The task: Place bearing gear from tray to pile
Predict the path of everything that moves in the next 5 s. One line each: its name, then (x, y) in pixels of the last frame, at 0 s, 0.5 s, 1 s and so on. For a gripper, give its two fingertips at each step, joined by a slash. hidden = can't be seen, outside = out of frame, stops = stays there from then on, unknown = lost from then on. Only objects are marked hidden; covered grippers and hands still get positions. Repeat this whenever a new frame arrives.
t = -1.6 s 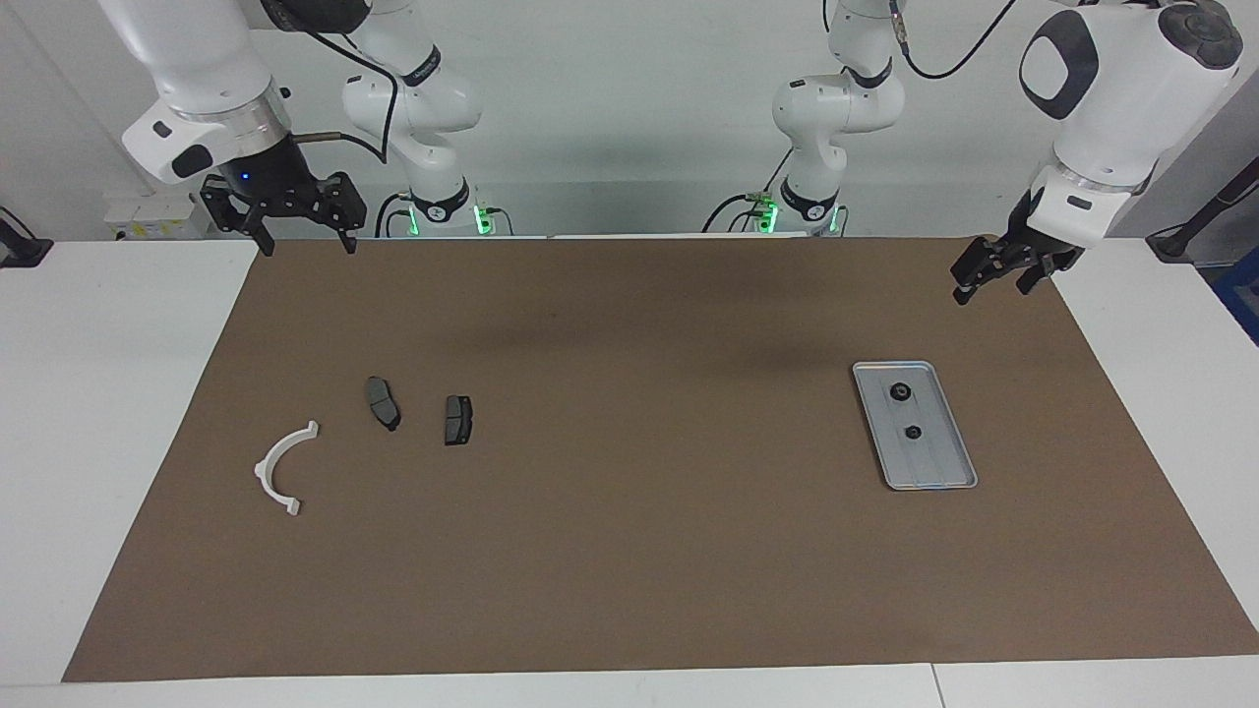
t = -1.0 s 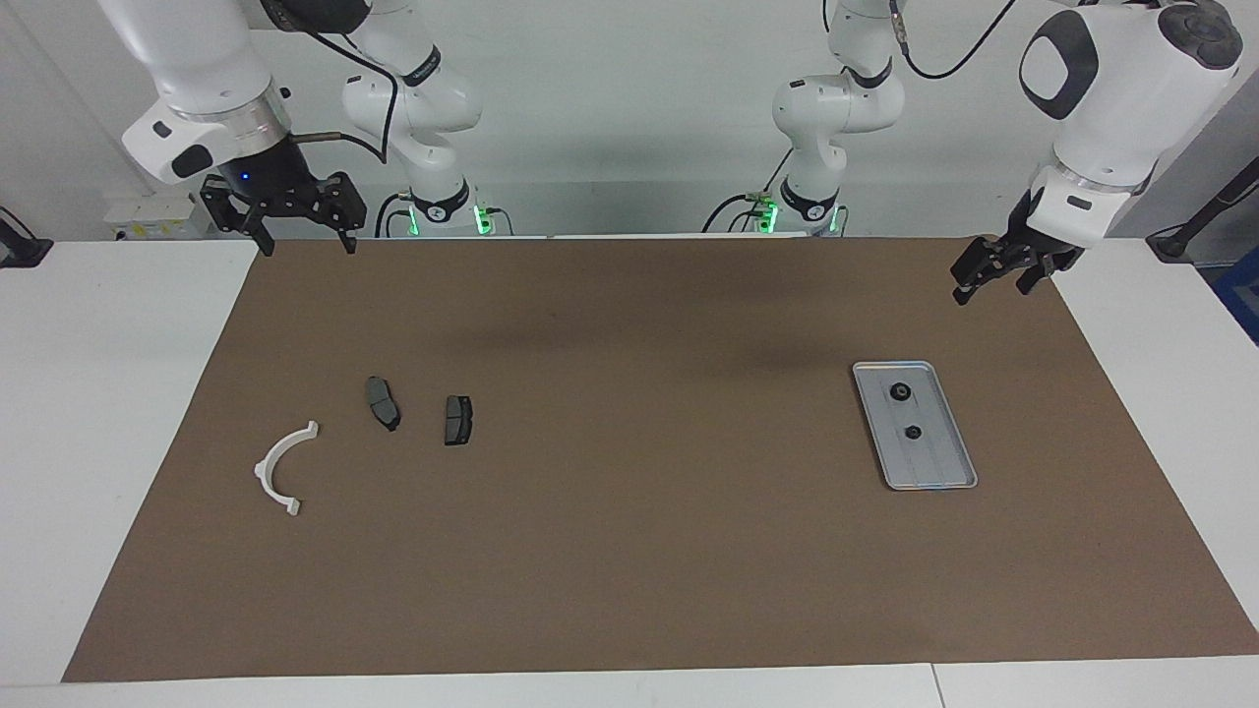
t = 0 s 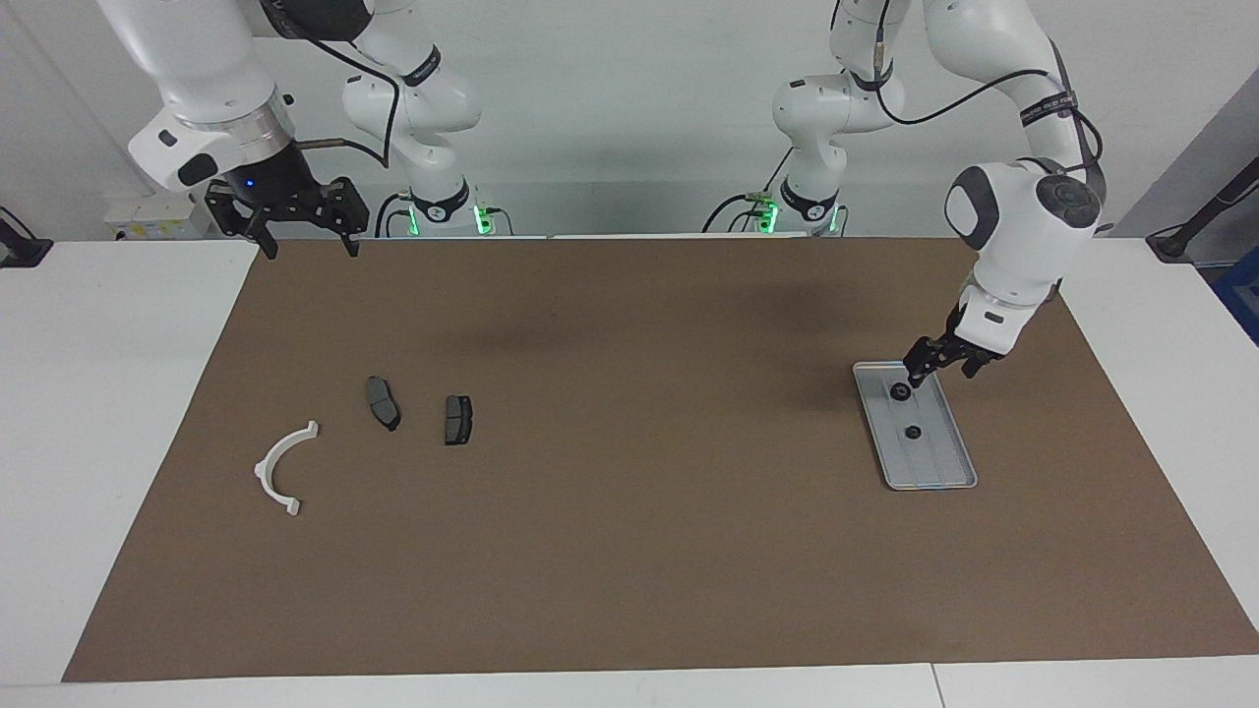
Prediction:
larger black bearing gear: (899, 391) (899, 391) (899, 391) (899, 391) (899, 391) (880, 394) (765, 409) (677, 424) (667, 433) stops
robot's left gripper: (918, 384)/(968, 373) (895, 403)/(934, 396) (890, 398)/(928, 392) (891, 397)/(924, 391) (895, 398)/(915, 395) (886, 405)/(903, 401) (764, 409)/(780, 401) (672, 436)/(688, 426) (668, 443)/(684, 433) (668, 446)/(684, 436) (676, 452)/(710, 429)
robot's right gripper: (276, 253)/(351, 251) (278, 259)/(353, 257) (320, 322)/(394, 315) (361, 399)/(431, 393) (373, 427)/(444, 420) (401, 427)/(470, 428) (412, 438)/(481, 439) (411, 446)/(479, 447) (411, 446)/(479, 447) (414, 446)/(481, 448) (446, 450)/(511, 454)

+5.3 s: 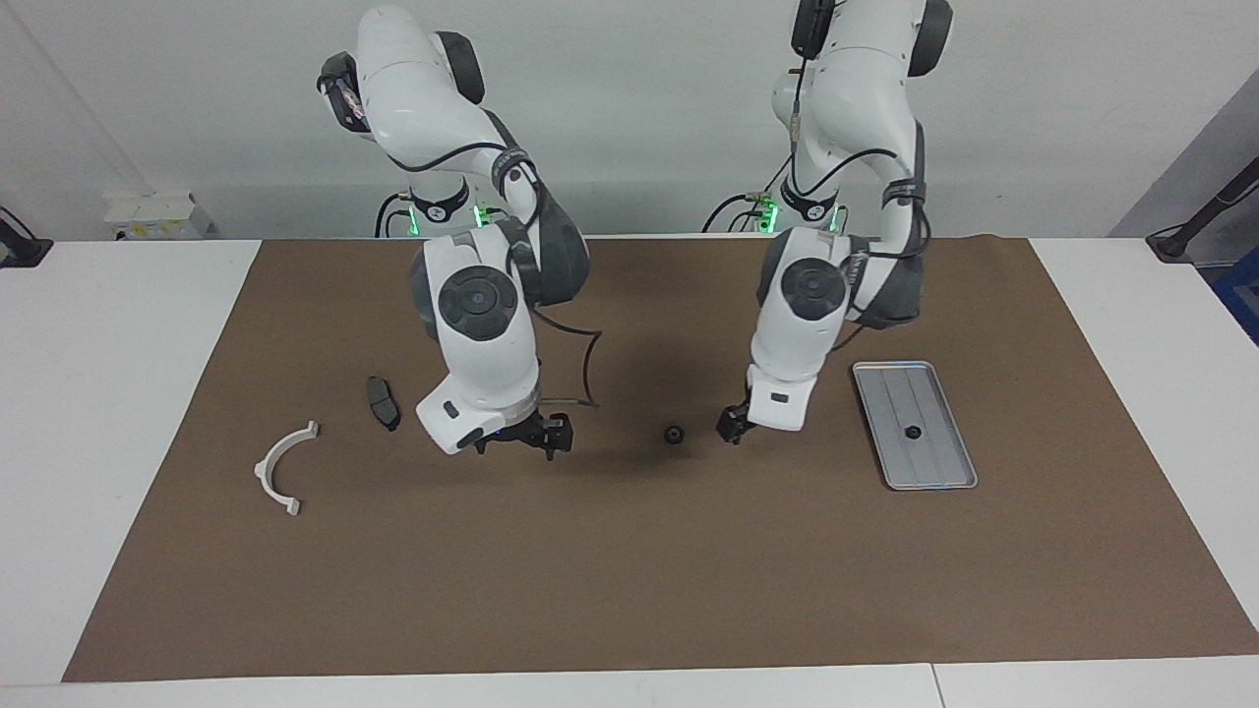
larger black bearing gear: (673, 435) (673, 435) (673, 435) (673, 435) (673, 435) (673, 435) (673, 435) (673, 435) (650, 449) (565, 482) (473, 518)
smaller black bearing gear: (913, 431) (913, 431) (913, 431) (913, 431) (913, 431) (913, 431) (913, 431) (920, 412) (904, 398) (795, 412) (684, 432)
robot's left gripper: (737, 441)/(781, 414) (879, 430)/(925, 415) (910, 434)/(943, 426) (912, 435)/(938, 430) (909, 437)/(934, 431) (905, 437)/(930, 432) (910, 438)/(922, 435) (917, 422)/(929, 418) (913, 398)/(925, 393) (813, 408)/(824, 402) (690, 442)/(701, 435)
robot's right gripper: (484, 449)/(547, 455) (568, 439)/(626, 452) (621, 426)/(676, 440) (648, 425)/(700, 436) (650, 432)/(698, 442) (653, 431)/(700, 441) (655, 435)/(693, 443) (665, 441)/(684, 445) (646, 450)/(666, 454) (552, 488)/(574, 490) (462, 523)/(486, 522)

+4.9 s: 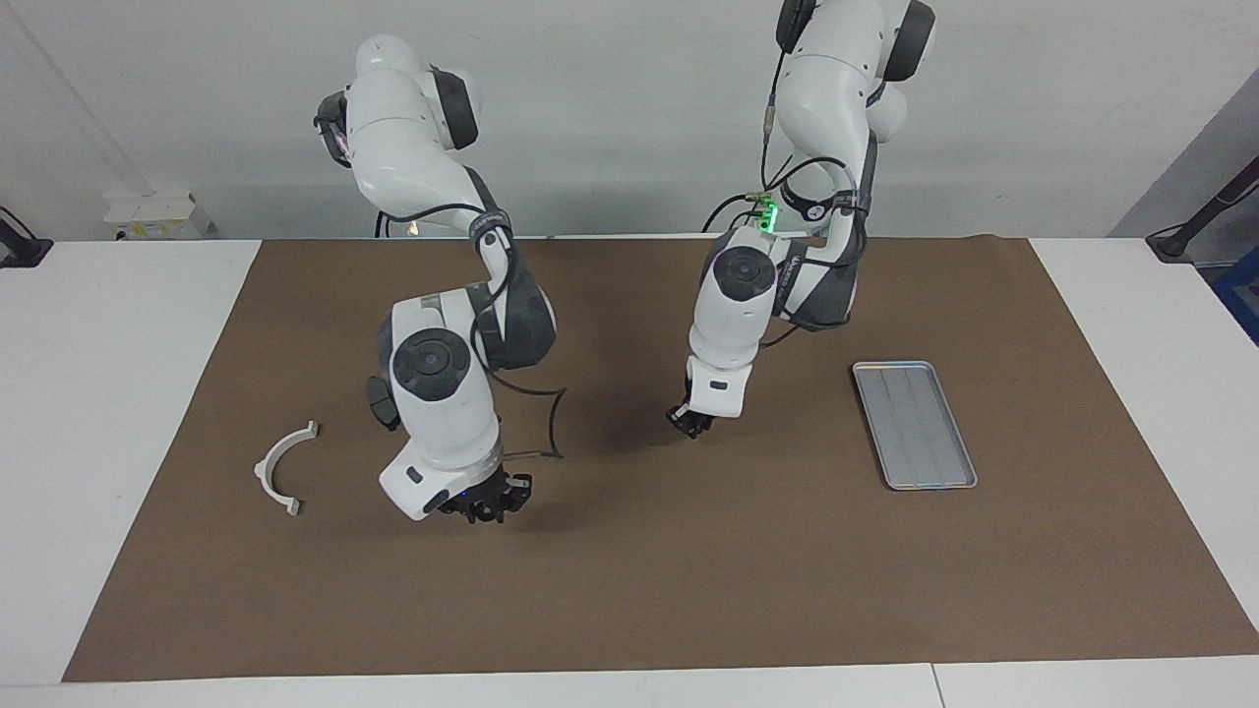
larger black bearing gear: (482, 513) (424, 542) (399, 557) stops
robot's left gripper: (694, 437)/(704, 430) (686, 452)/(696, 445) (681, 457)/(702, 443) (772, 428)/(813, 395) (930, 309)/(981, 288) (951, 286)/(1004, 270) (967, 290)/(1019, 275) (959, 288)/(1014, 276) stops
robot's right gripper: (474, 518)/(498, 518) (405, 541)/(429, 539) (388, 570)/(411, 567) (390, 569)/(413, 566) (390, 569)/(416, 565) (394, 541)/(456, 535) (558, 460)/(617, 473) (633, 430)/(687, 447) (660, 428)/(711, 445) (662, 434)/(708, 450) (669, 440)/(704, 452)

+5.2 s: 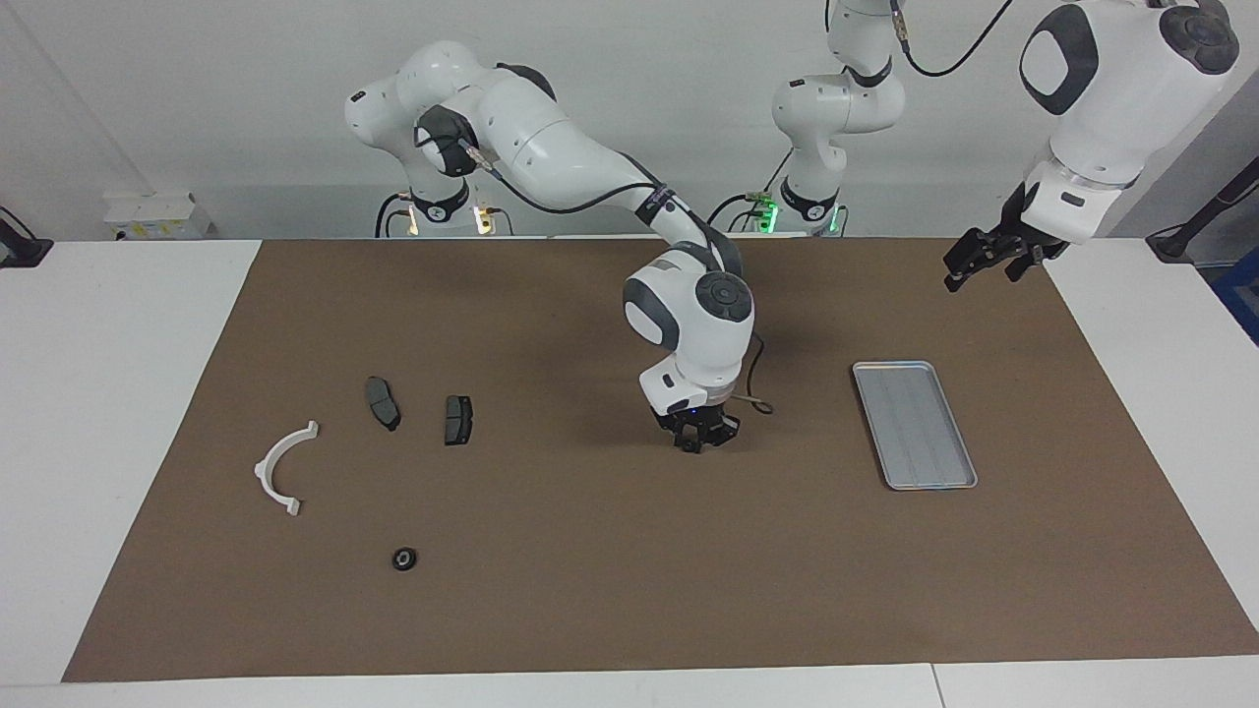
smaller black bearing gear: (687, 444) (661, 458) (577, 489) (441, 521) (364, 560) (354, 578) stops
robot's right gripper: (678, 444)/(697, 450) (677, 449)/(690, 453) (564, 486)/(580, 489) (433, 520)/(450, 520) (350, 559)/(368, 557) (351, 581)/(367, 579) (343, 587)/(359, 585) (329, 589)/(367, 584) (305, 524)/(375, 515) (264, 365)/(346, 358) (239, 275)/(322, 271)

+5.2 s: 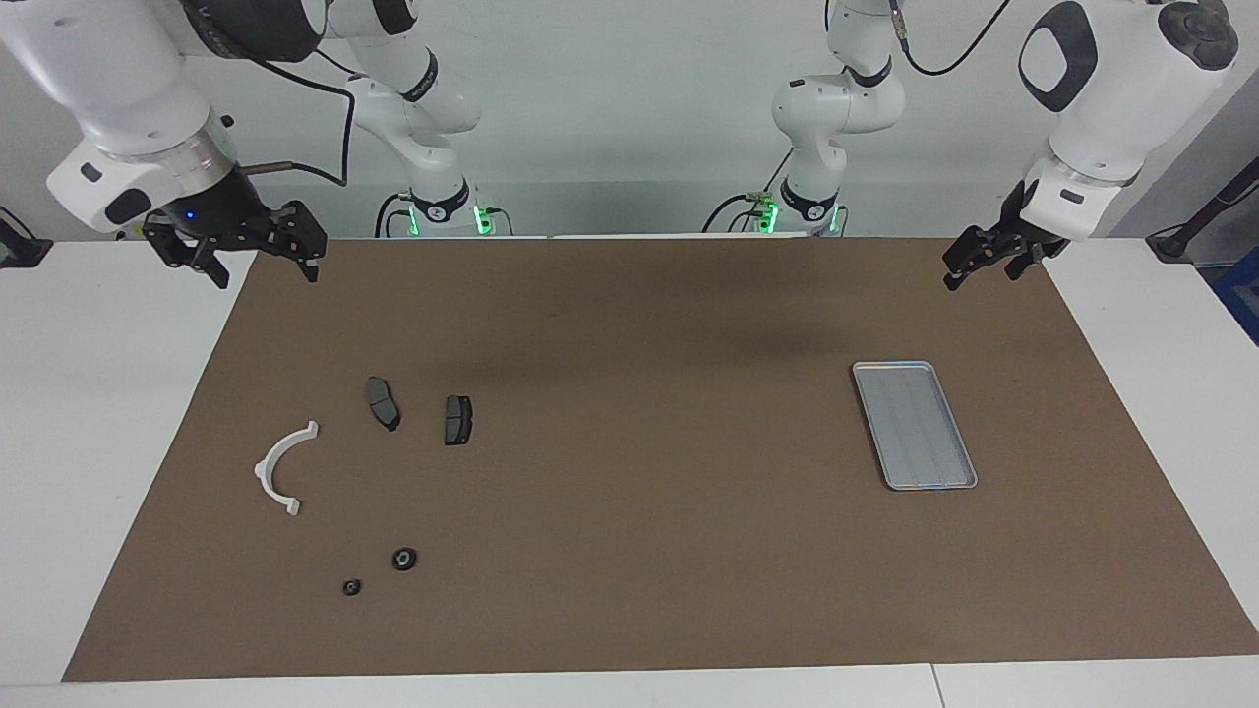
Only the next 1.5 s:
robot's right gripper: (228, 282)/(310, 276) (225, 282)/(308, 275) (248, 250)/(328, 245) (271, 250)/(346, 242)

